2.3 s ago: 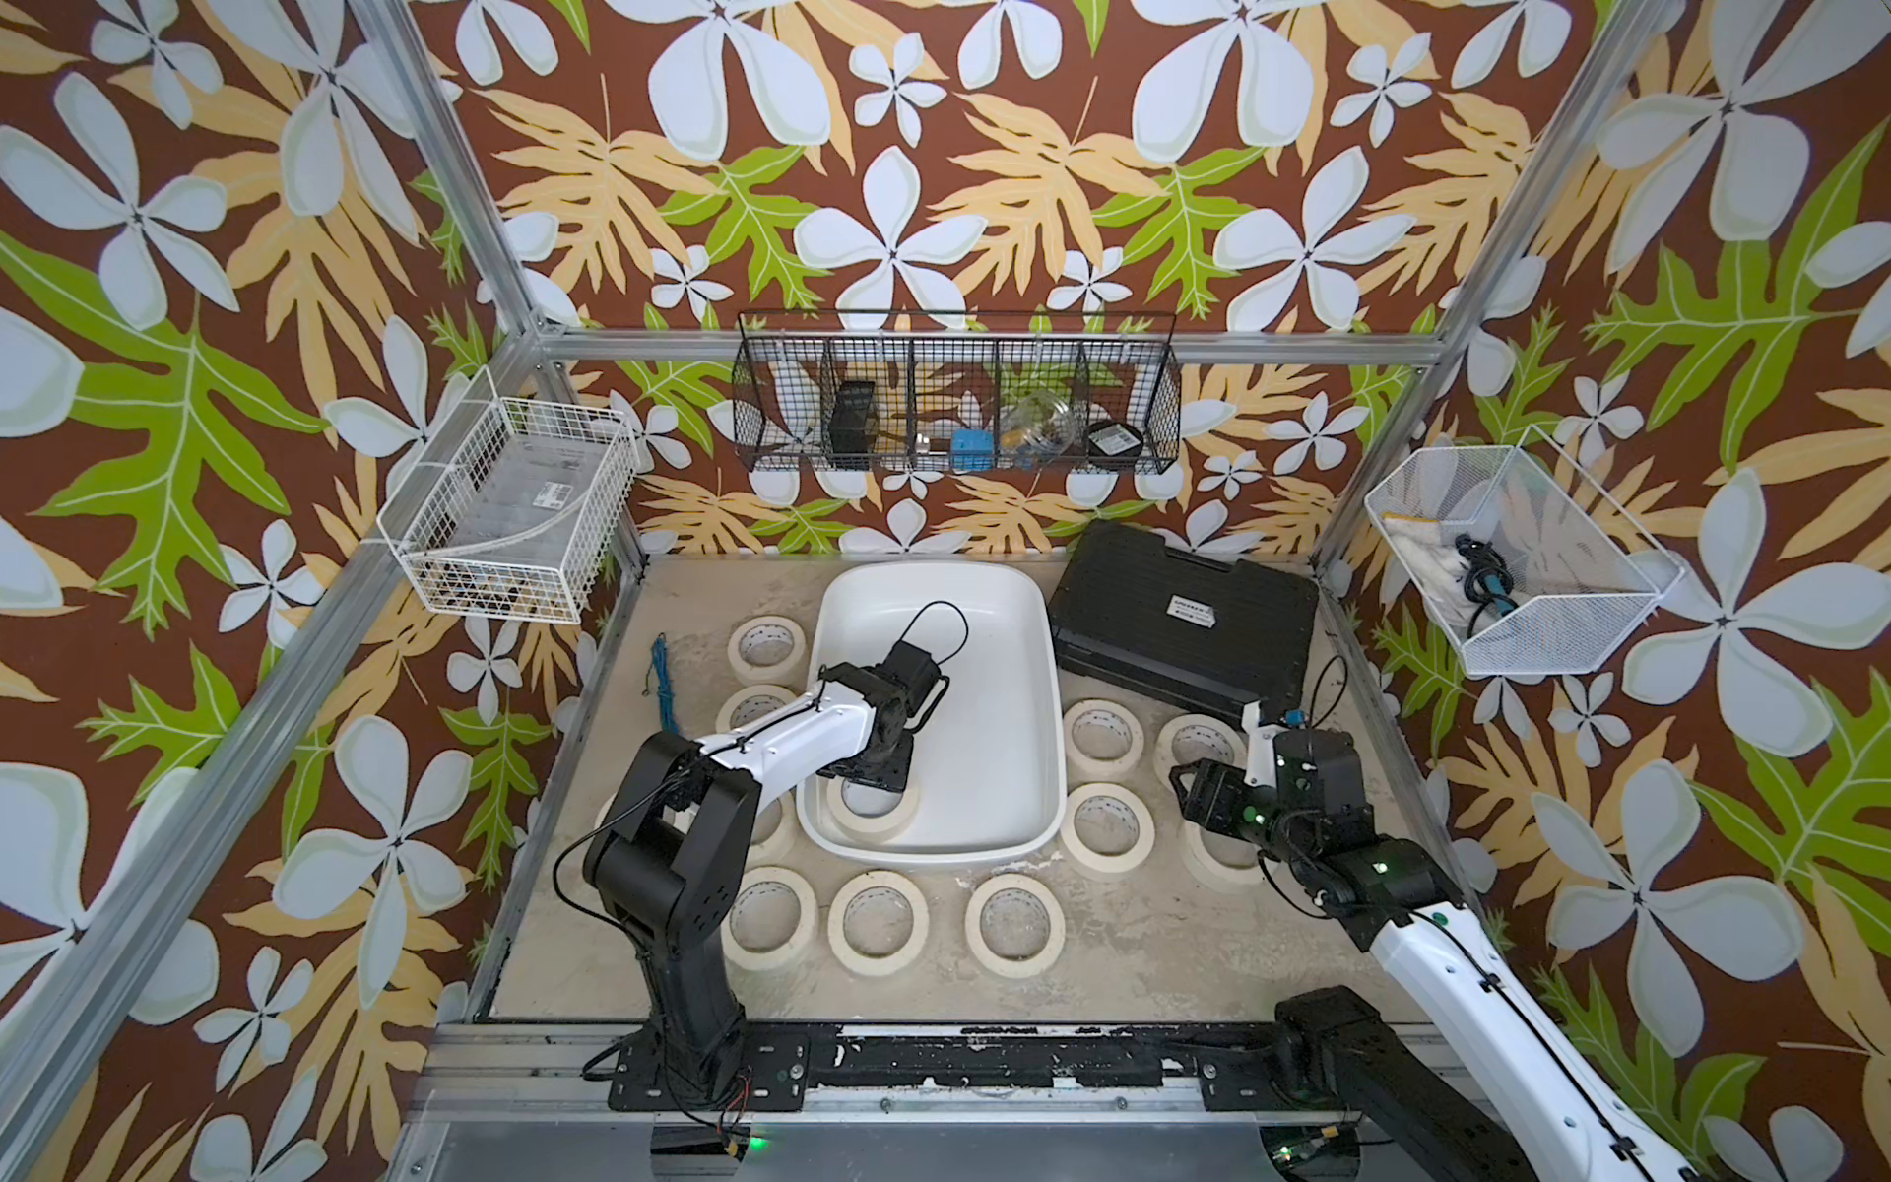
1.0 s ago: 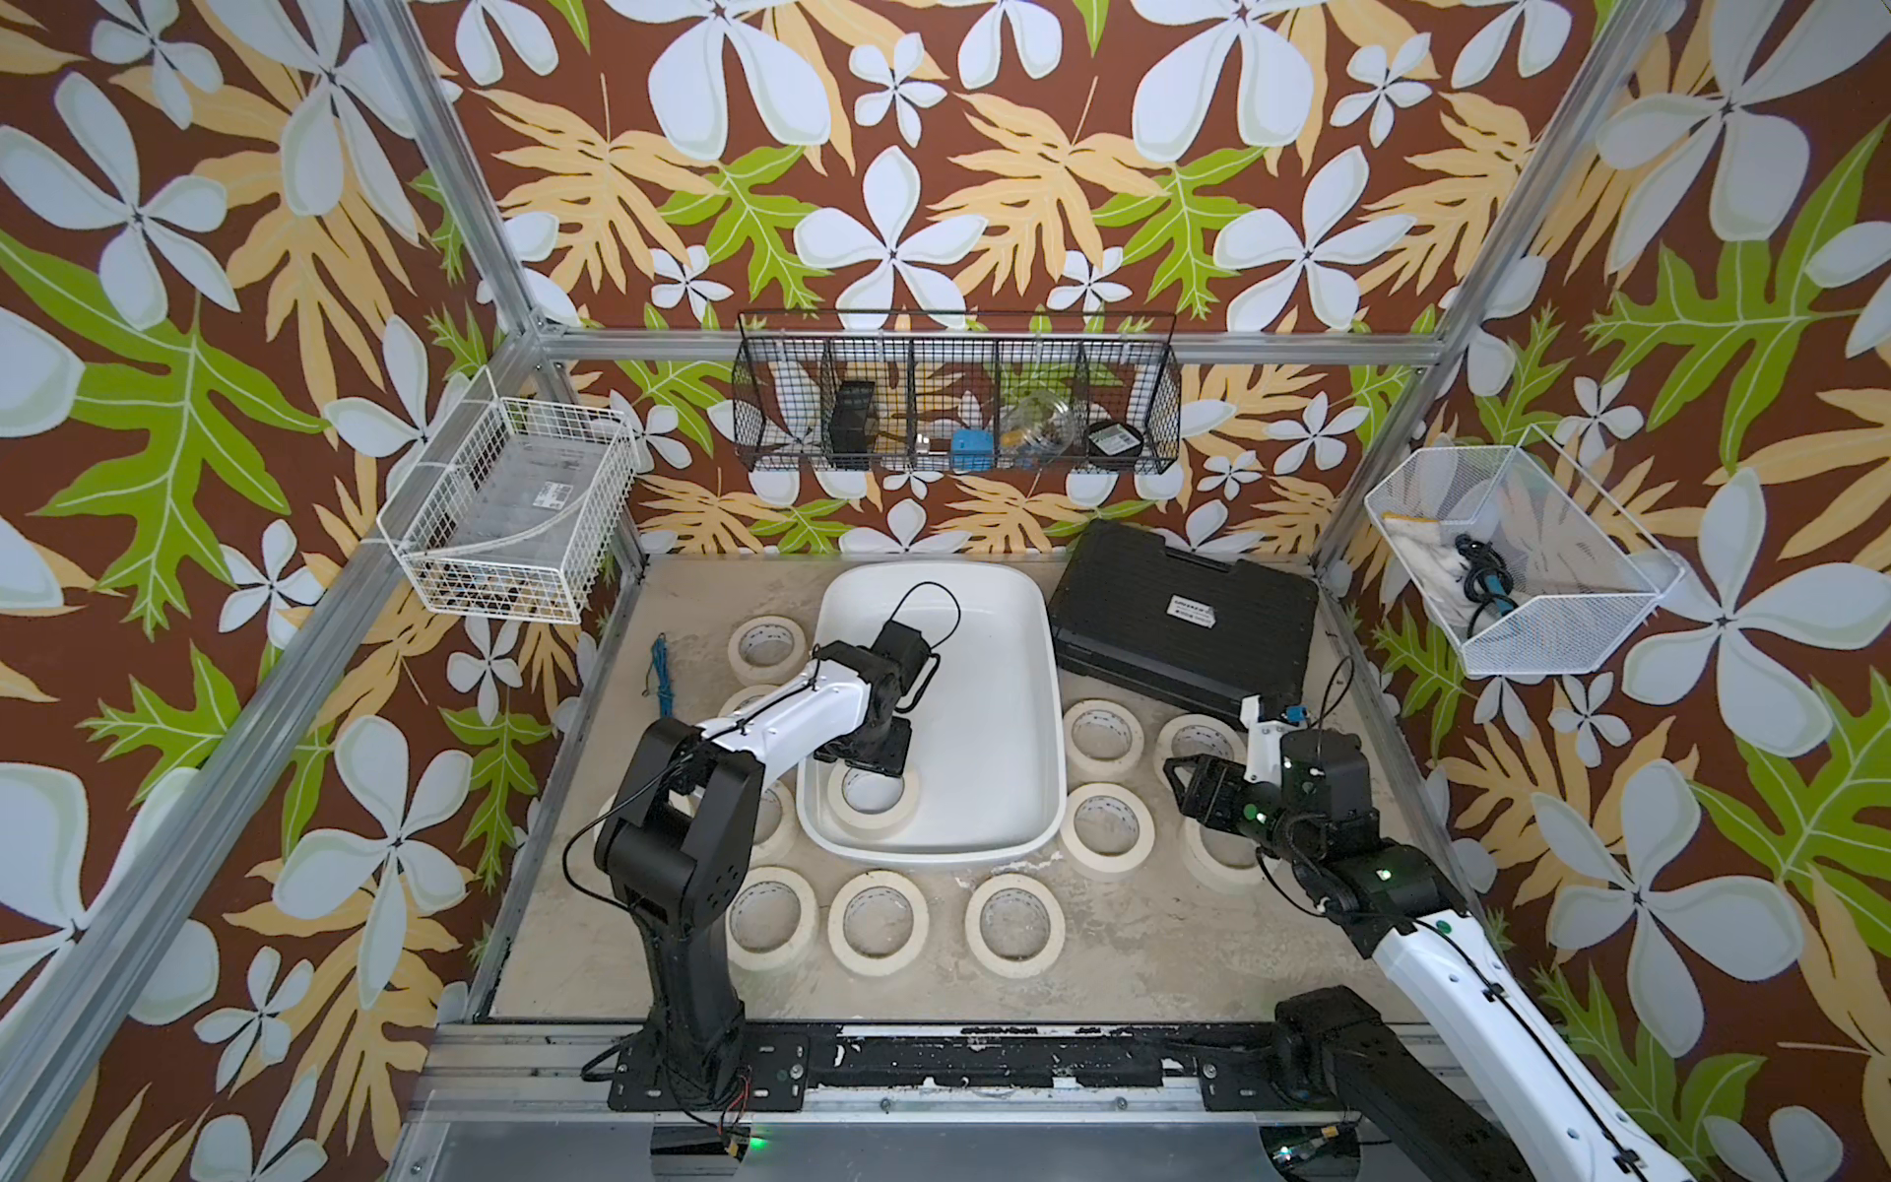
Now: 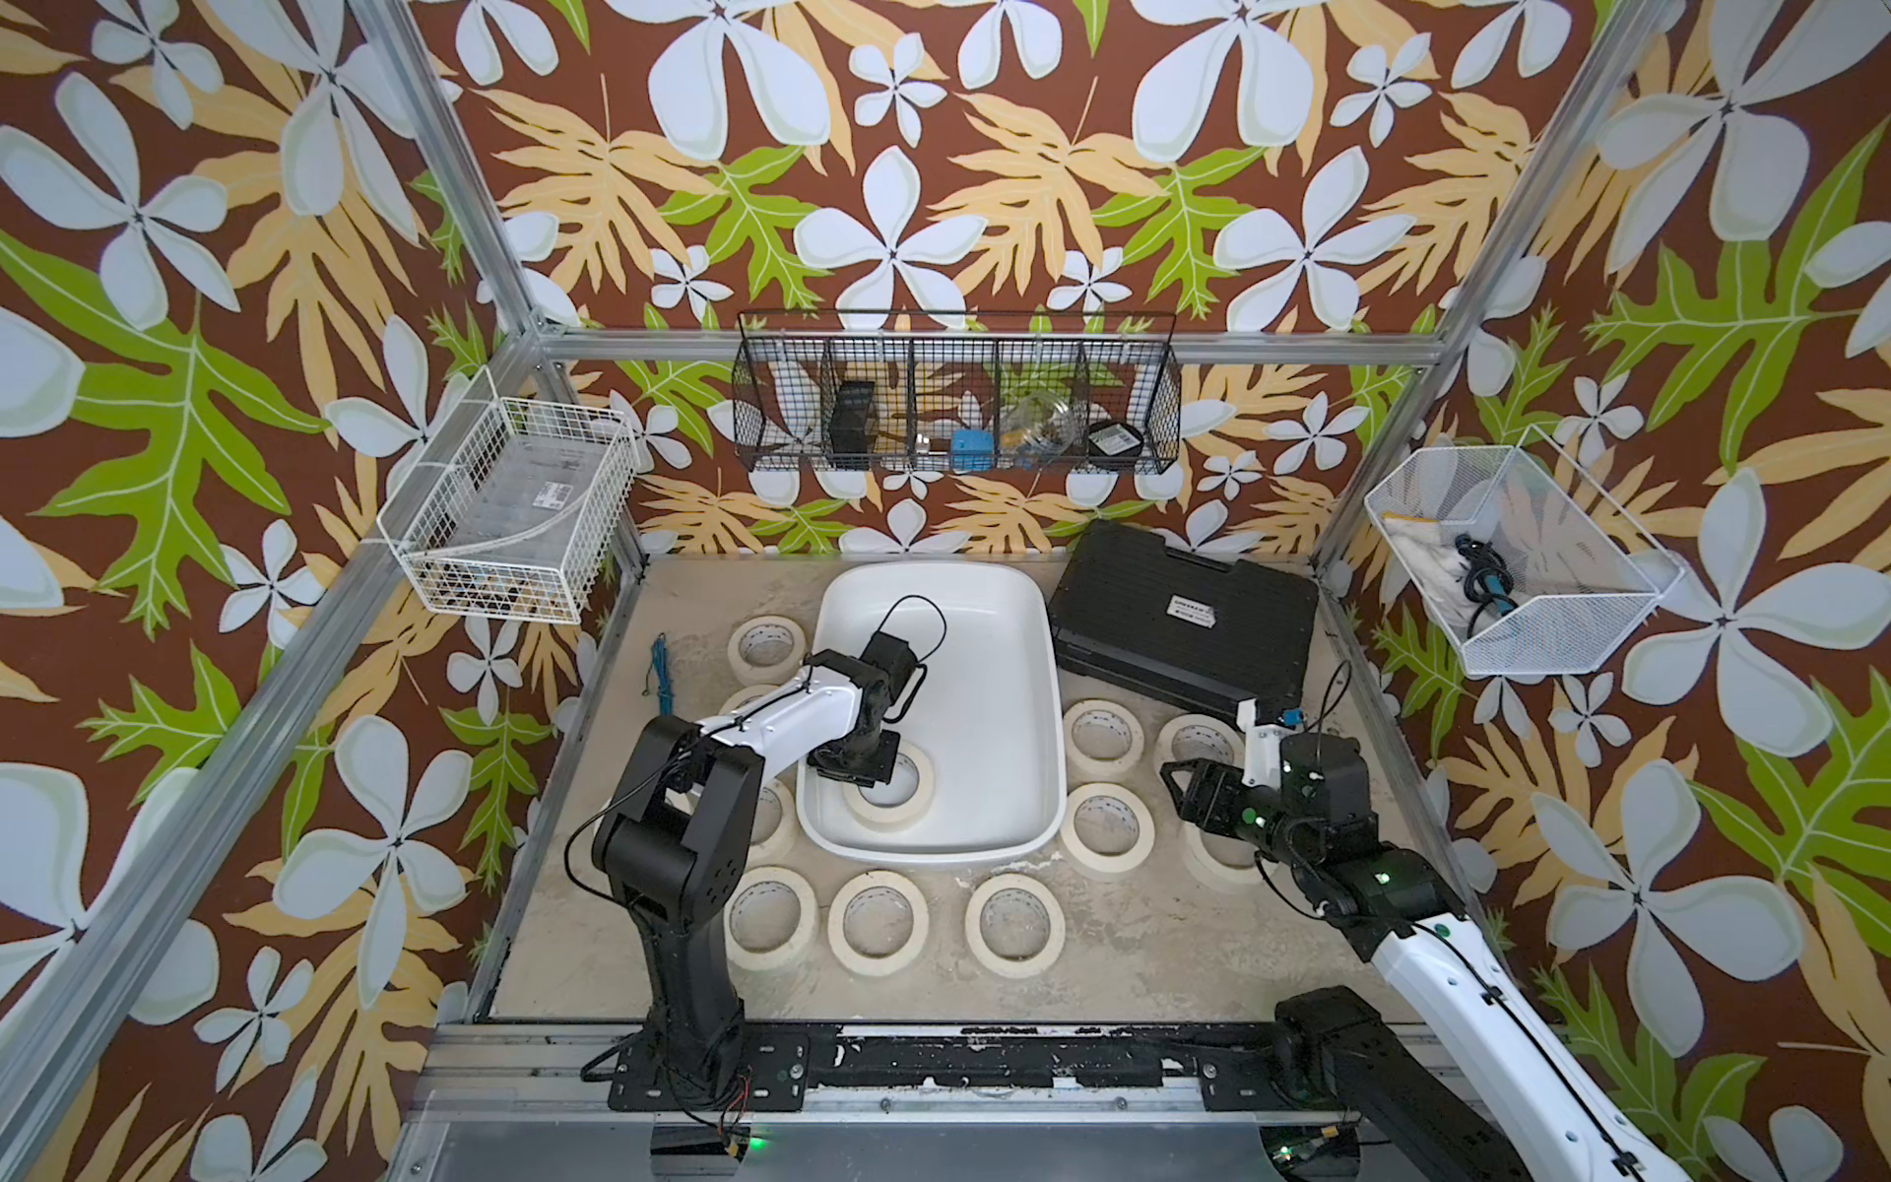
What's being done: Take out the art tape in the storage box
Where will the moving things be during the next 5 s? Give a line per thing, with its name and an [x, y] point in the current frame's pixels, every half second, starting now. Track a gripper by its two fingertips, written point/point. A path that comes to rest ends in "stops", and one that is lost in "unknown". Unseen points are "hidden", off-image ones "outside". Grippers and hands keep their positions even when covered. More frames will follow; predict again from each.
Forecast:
cream masking tape roll: [889, 783] [913, 745] [967, 742] [985, 746] [987, 748] [994, 745] [1031, 730] [1074, 735] [1138, 820] [1140, 878] [1135, 892]
left gripper: [821, 774]/[878, 789] [861, 750]/[894, 753] [922, 746]/[947, 744] [941, 749]/[965, 746] [942, 751]/[967, 748] [941, 747]/[968, 739] [950, 731]/[960, 696] [959, 720]/[956, 663] [966, 727]/[963, 671] stops
right gripper: [1176, 816]/[1164, 768] [1151, 800]/[1130, 751] [1087, 791]/[1066, 740] [1046, 784]/[1028, 733] [1023, 777]/[1008, 728] [1033, 771]/[1021, 734] [1071, 756]/[1060, 723] [1116, 762]/[1104, 733] [1179, 846]/[1167, 819] [1179, 901]/[1167, 875] [1176, 916]/[1164, 889]

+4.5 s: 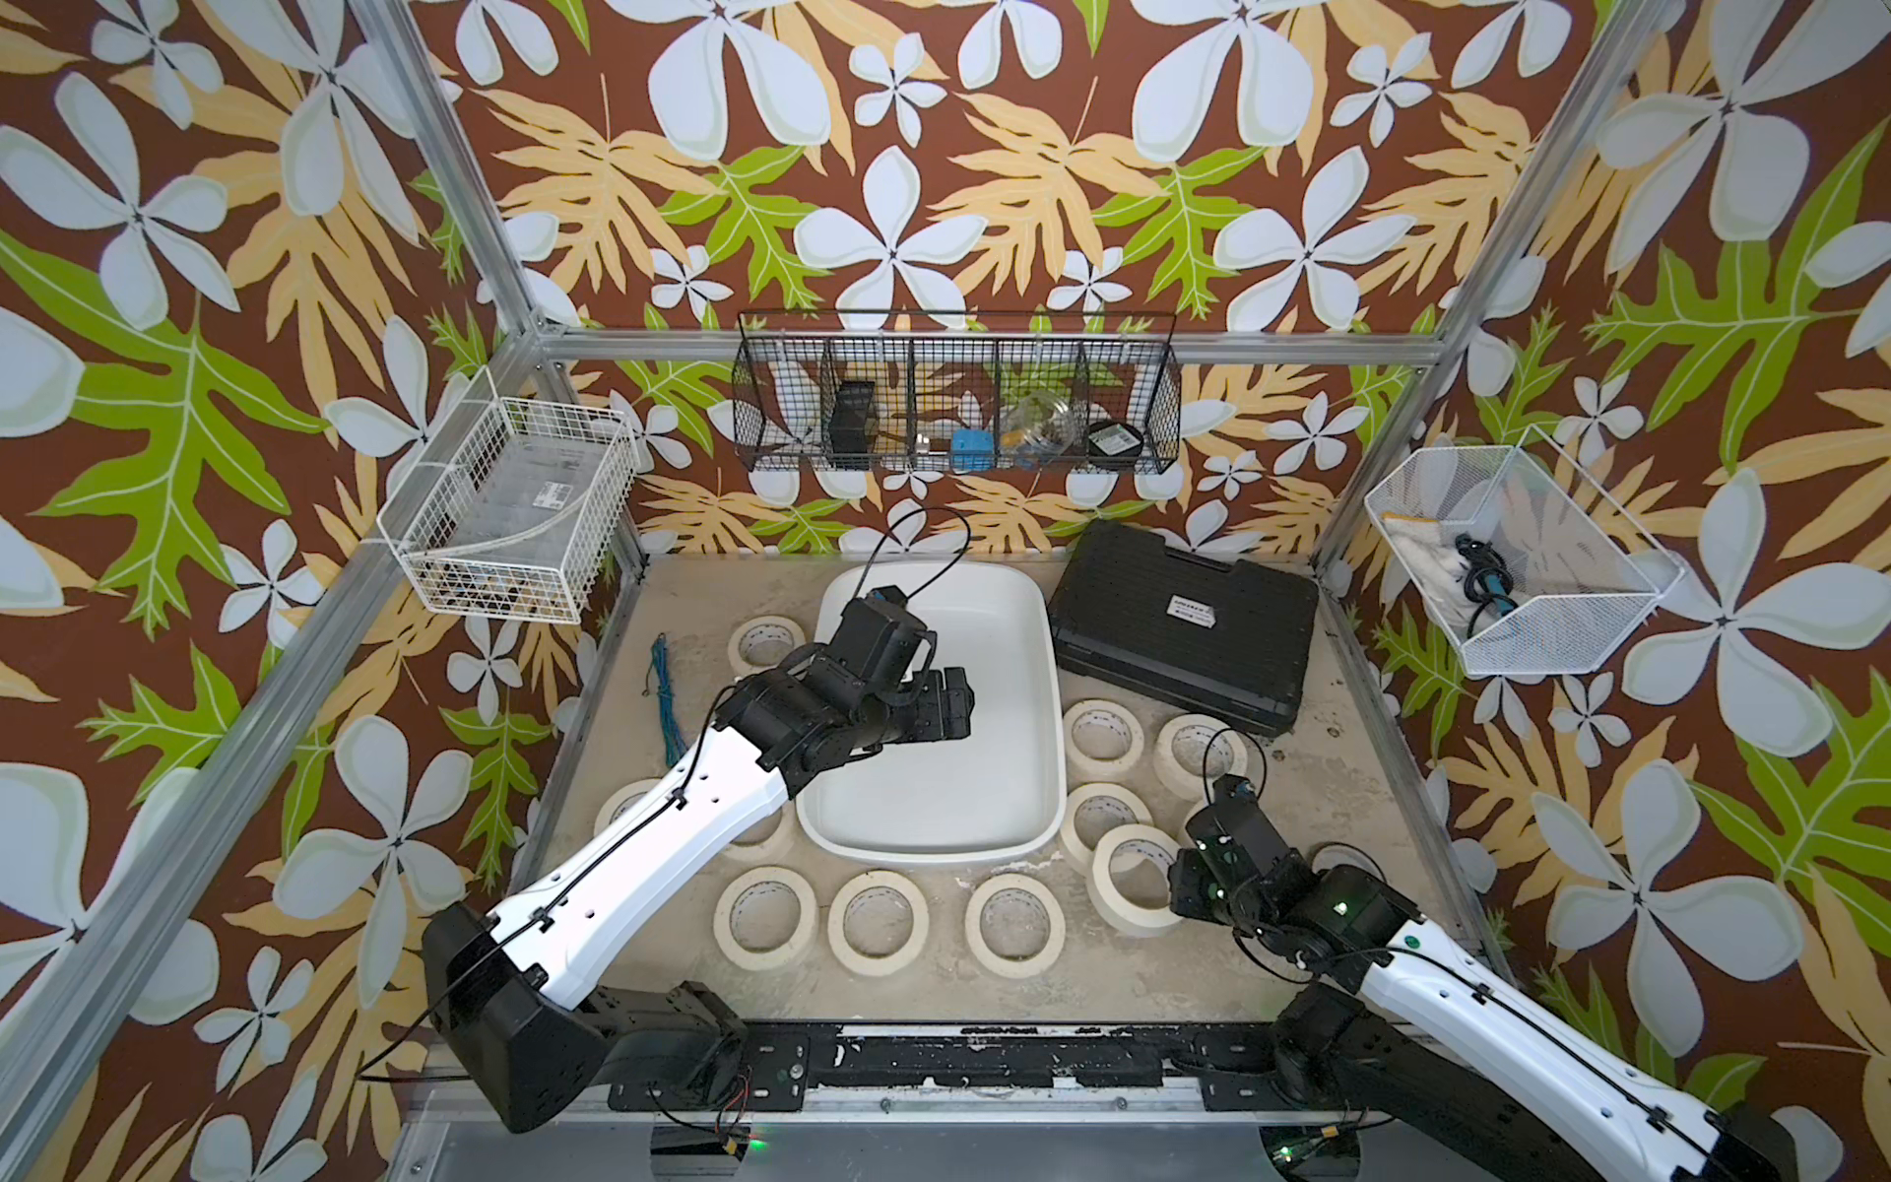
cream masking tape roll: [1140, 878] [1135, 892] [1164, 875] [1155, 887] [1151, 888] [1155, 889] [1156, 908] stops
left gripper: [969, 733]/[966, 677] [972, 736]/[969, 680] [975, 736]/[972, 680] [973, 738]/[970, 681] [971, 740]/[969, 684] [970, 743]/[969, 687] [972, 745]/[969, 689] [972, 745]/[969, 689] [972, 745]/[969, 689] [947, 721]/[940, 667] [876, 677]/[860, 622]
right gripper: [1179, 901]/[1167, 875] [1176, 916]/[1164, 889] [1206, 898]/[1191, 878] [1193, 913]/[1178, 890] [1187, 914]/[1174, 891] [1193, 911]/[1180, 890] [1194, 925]/[1178, 904] [1185, 925]/[1167, 904] [1181, 926]/[1157, 905] [1177, 886]/[1162, 853] [1172, 789]/[1188, 733]

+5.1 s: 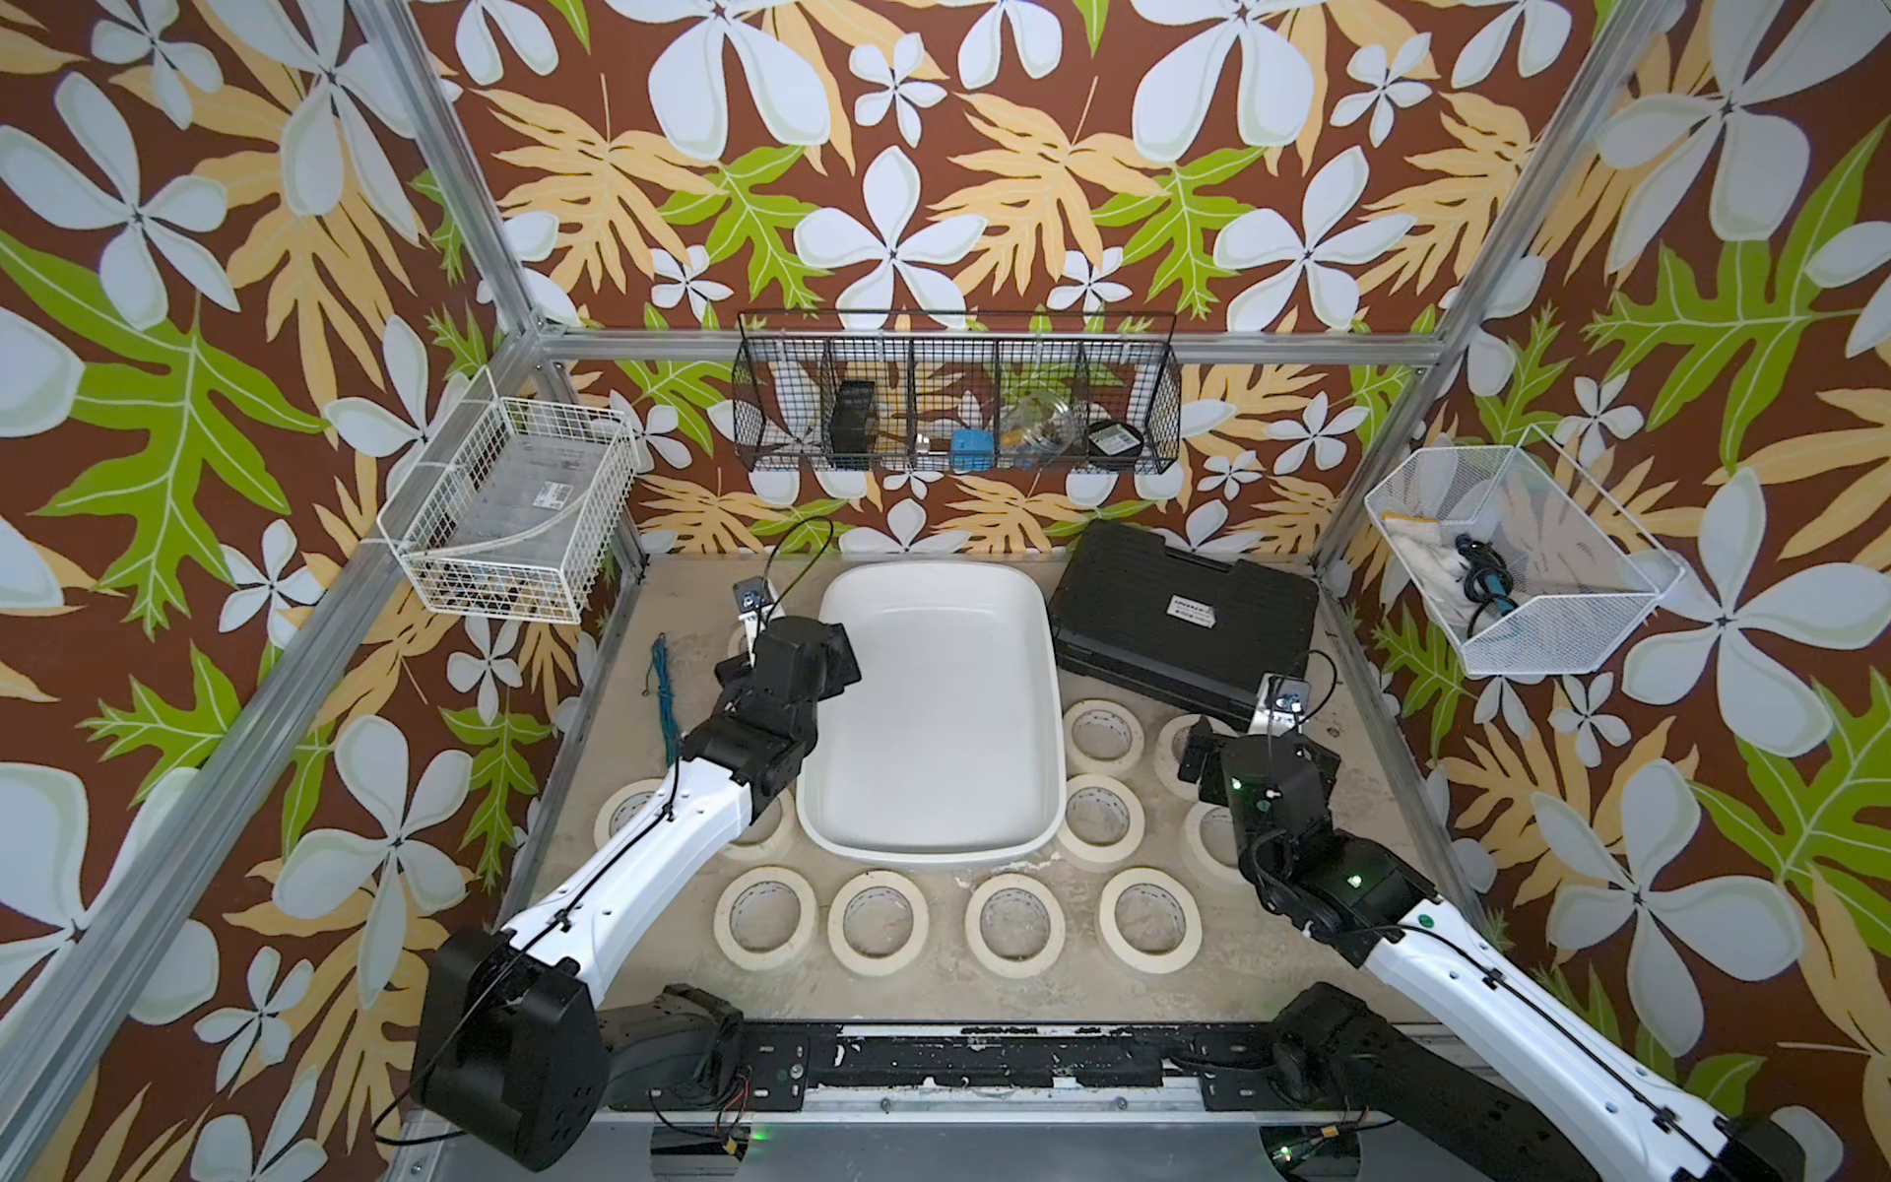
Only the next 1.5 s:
left gripper: [857, 680]/[839, 626] [653, 759]/[753, 709] [662, 780]/[759, 727] [665, 771]/[765, 715]
right gripper: [1182, 777]/[1200, 721] [1220, 742]/[1341, 765] [1226, 742]/[1341, 771] [1214, 721]/[1324, 756]

